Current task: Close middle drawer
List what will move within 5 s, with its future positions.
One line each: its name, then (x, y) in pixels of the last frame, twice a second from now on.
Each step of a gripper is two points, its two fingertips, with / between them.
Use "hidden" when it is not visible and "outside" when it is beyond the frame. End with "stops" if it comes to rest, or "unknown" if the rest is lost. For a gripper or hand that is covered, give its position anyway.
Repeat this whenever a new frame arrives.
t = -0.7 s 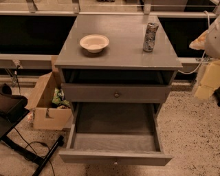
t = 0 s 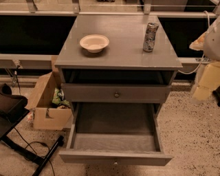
grey wooden drawer with knob: (115, 133) (115, 133) (115, 133) (115, 133) (115, 133) (115, 133) (115, 133) (115, 133) (115, 132) (115, 131) (115, 127)
robot gripper with yellow fingers: (190, 47)/(194, 101) (184, 74)/(183, 125) (174, 101)/(169, 148) (165, 120)/(157, 163) (160, 125)/(151, 166) (154, 142)/(147, 171) (148, 158)/(143, 175) (141, 172)/(140, 175) (133, 173)/(134, 175) (128, 172)/(130, 175) (126, 167)/(128, 170)

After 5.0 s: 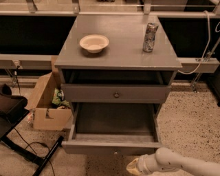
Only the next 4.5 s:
grey wooden drawer with knob: (115, 127) (115, 116) (115, 112) (115, 112) (115, 112) (115, 110) stops
robot gripper with yellow fingers: (126, 167)/(128, 170) (124, 159)/(125, 162) (123, 156)/(124, 158) (122, 153)/(123, 156) (125, 141)/(127, 144) (130, 133)/(131, 135) (134, 127)/(135, 130) (139, 125)/(141, 127) (151, 122)/(151, 125) (160, 118)/(159, 123)

